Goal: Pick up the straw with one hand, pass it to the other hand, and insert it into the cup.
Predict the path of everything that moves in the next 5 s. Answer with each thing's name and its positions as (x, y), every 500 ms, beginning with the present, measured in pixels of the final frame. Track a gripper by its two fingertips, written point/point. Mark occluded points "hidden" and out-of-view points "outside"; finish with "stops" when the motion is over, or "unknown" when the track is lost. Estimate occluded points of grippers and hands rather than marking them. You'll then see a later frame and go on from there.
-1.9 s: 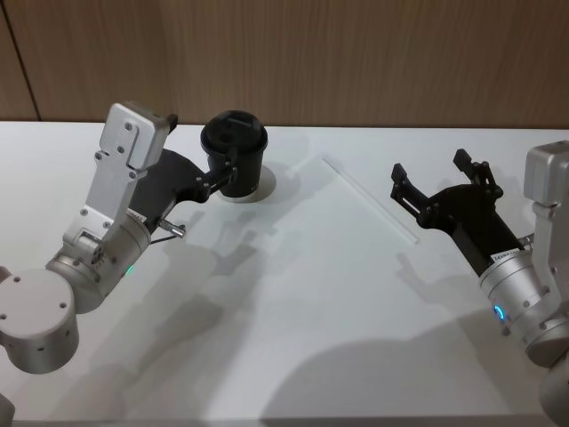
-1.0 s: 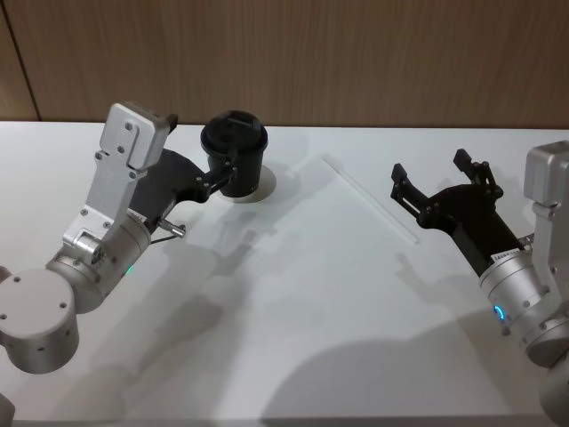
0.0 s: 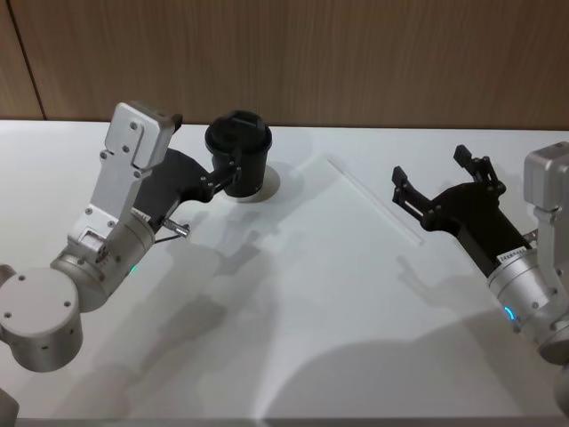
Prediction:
right gripper: (397, 172)/(461, 151) (399, 182)/(457, 156) (401, 193)/(454, 161) (402, 199)/(452, 166) (396, 200)/(444, 169) (388, 206)/(435, 176) (382, 212)/(427, 185) (379, 218)/(422, 194) (379, 226)/(421, 204) (381, 230)/(422, 208) (385, 230)/(426, 209)

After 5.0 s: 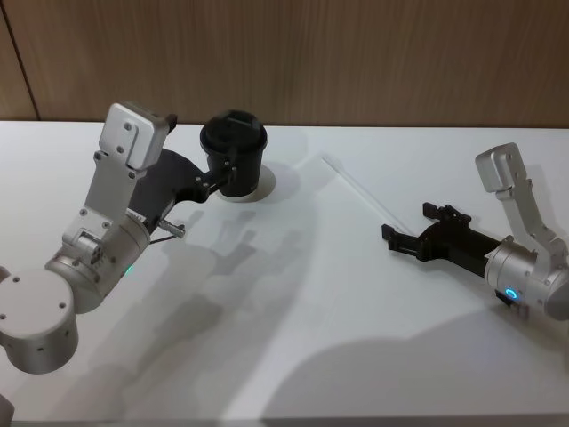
white plastic straw: (372, 199) (372, 199) (372, 199) (376, 195) (377, 194) (379, 191) (387, 174) (387, 140) (376, 104) (361, 82) (353, 77)
right gripper: (385, 230)/(426, 209) (389, 230)/(426, 210) (397, 225)/(419, 213) (408, 222)/(413, 219) (409, 222)/(413, 219) (412, 221)/(415, 217) (421, 210)/(424, 206) (428, 186)/(433, 181) (423, 163)/(429, 156) (413, 148)/(420, 141) (407, 143)/(414, 136)

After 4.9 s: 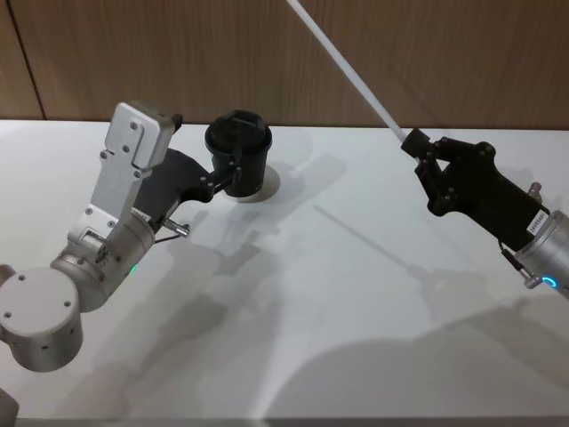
left gripper: (178, 117)/(237, 152) (178, 117)/(237, 151) (180, 105)/(241, 135) (187, 95)/(246, 119) (208, 92)/(257, 101) (230, 90)/(269, 83) (270, 85)/(308, 76) (305, 79)/(342, 68) (314, 77)/(353, 64) (322, 74)/(364, 60) (331, 72)/(374, 56)

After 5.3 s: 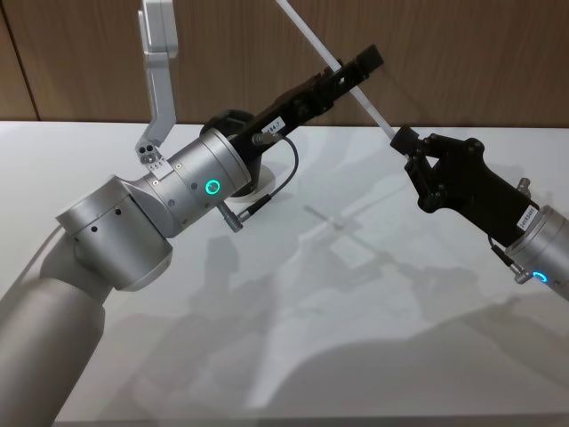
white plastic straw: (343, 75) (343, 75) (344, 75) (344, 75) (344, 75) (344, 76) (329, 70) (304, 61) (271, 45) (242, 35) (226, 31)
left gripper: (334, 69)/(374, 55) (345, 63)/(367, 59) (351, 64)/(357, 65) (351, 64)/(356, 66) (351, 64)/(356, 66) (351, 64)/(356, 66) (335, 58)/(340, 60) (309, 48)/(315, 51) (277, 34)/(283, 38) (247, 24)/(253, 27) (229, 24)/(236, 27)
right gripper: (397, 141)/(405, 133) (397, 141)/(405, 133) (397, 141)/(405, 133) (397, 141)/(405, 133) (391, 143)/(406, 128) (383, 147)/(408, 120) (378, 152)/(412, 116) (376, 155)/(415, 114) (375, 157)/(417, 113) stops

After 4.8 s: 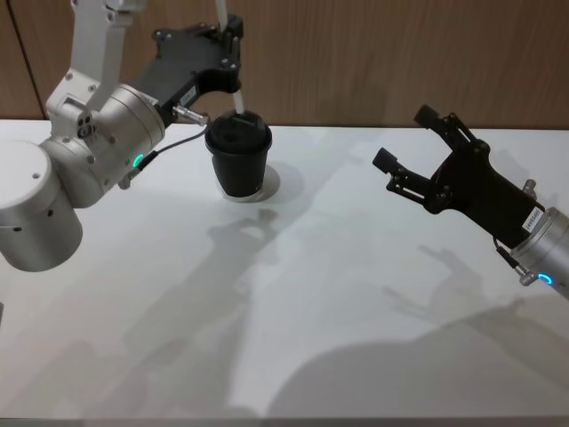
white plastic straw: (227, 30) (224, 32) (222, 34) (223, 39) (226, 48) (227, 54) (229, 64) (226, 134) stops
left gripper: (230, 21)/(237, 24) (227, 29)/(234, 31) (224, 37)/(231, 38) (224, 47)/(232, 48) (228, 57)/(235, 58) (229, 63)/(236, 64) (224, 63)/(242, 68) (216, 55)/(256, 73) (206, 52)/(267, 78) (206, 52)/(267, 78) (212, 56)/(272, 85)
right gripper: (380, 158)/(421, 114) (379, 158)/(421, 114) (379, 158)/(421, 114) (379, 158)/(421, 114) (377, 158)/(419, 114) (374, 157)/(416, 113) (374, 157)/(416, 113) (374, 157)/(416, 113) (374, 157)/(416, 113) (374, 157)/(416, 113) (385, 140)/(431, 101)

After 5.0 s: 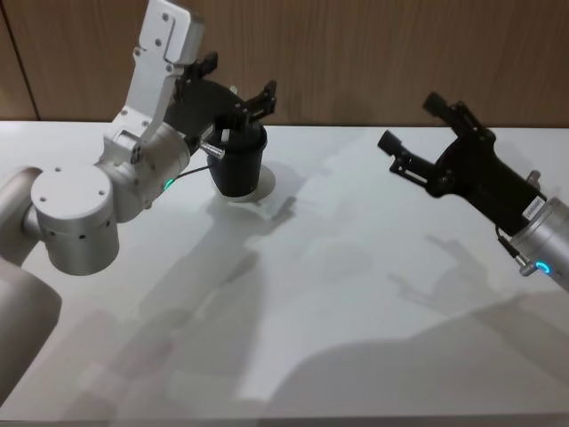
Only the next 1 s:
left gripper: (212, 56)/(272, 85) (205, 66)/(264, 94) (198, 73)/(257, 100)
right gripper: (385, 140)/(431, 101) (401, 111)/(452, 82) (408, 98)/(461, 75)

